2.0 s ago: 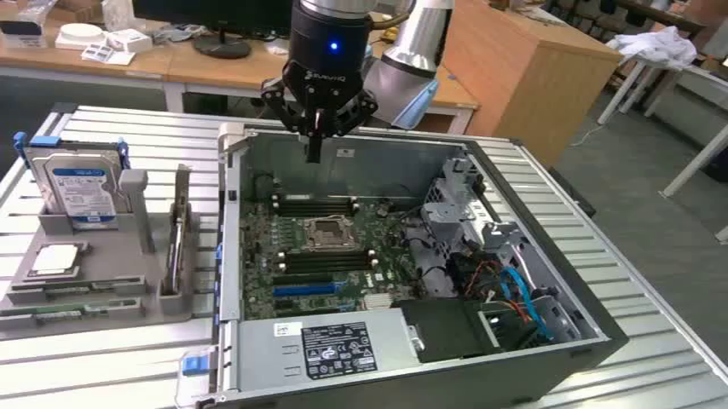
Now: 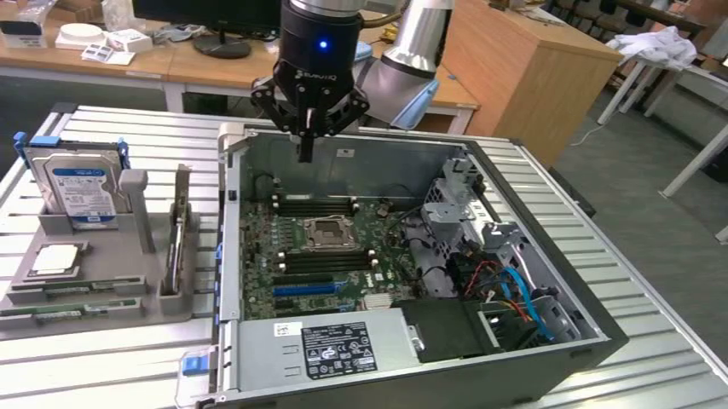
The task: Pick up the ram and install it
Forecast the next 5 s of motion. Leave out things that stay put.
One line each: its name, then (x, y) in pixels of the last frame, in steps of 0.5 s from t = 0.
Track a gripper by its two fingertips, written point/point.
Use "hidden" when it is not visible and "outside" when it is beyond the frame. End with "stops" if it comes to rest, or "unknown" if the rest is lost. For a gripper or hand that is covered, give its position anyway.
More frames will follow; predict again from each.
gripper: (304, 158)/(304, 158) (296, 157)/(295, 157) (285, 157)/(284, 157) (272, 156)/(272, 156) (260, 155)/(260, 155) (248, 155)/(248, 155) (238, 154)/(237, 154) (229, 154)/(228, 154) (218, 154)/(217, 154) (209, 153)/(208, 153) (198, 153)/(197, 153)

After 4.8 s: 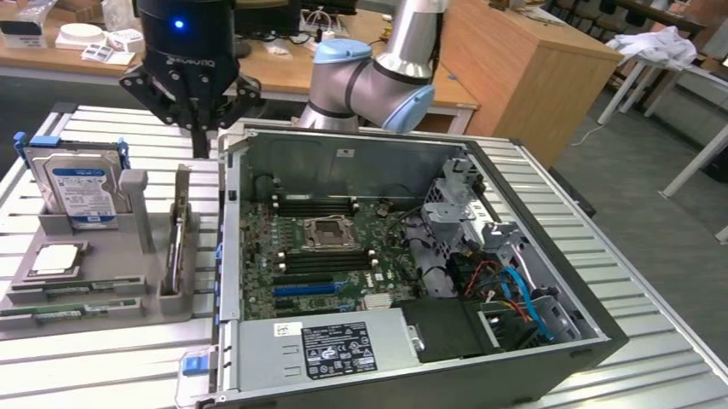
gripper: (202, 153)/(202, 153) (190, 152)/(190, 152) (180, 152)/(180, 152) (171, 151)/(170, 151) (160, 151)/(159, 151) (148, 150)/(147, 150) (136, 150)/(136, 150) (124, 149)/(123, 149) (111, 149)/(110, 149) (97, 148)/(96, 148) (83, 148)/(83, 147)

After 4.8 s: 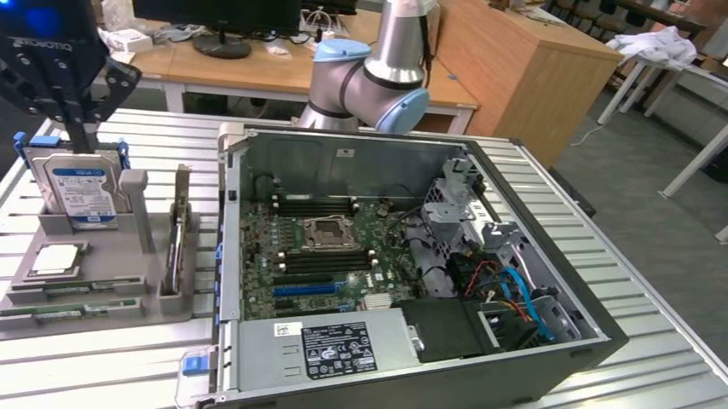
gripper: (88, 148)/(88, 148) (76, 147)/(75, 147) (64, 147)/(64, 147) (61, 147)/(61, 147) (61, 147)/(61, 147) (60, 147)/(59, 147) (58, 146)/(58, 146) (58, 147)/(57, 147) (55, 149)/(55, 149) (49, 150)/(48, 150) (43, 152)/(42, 152)

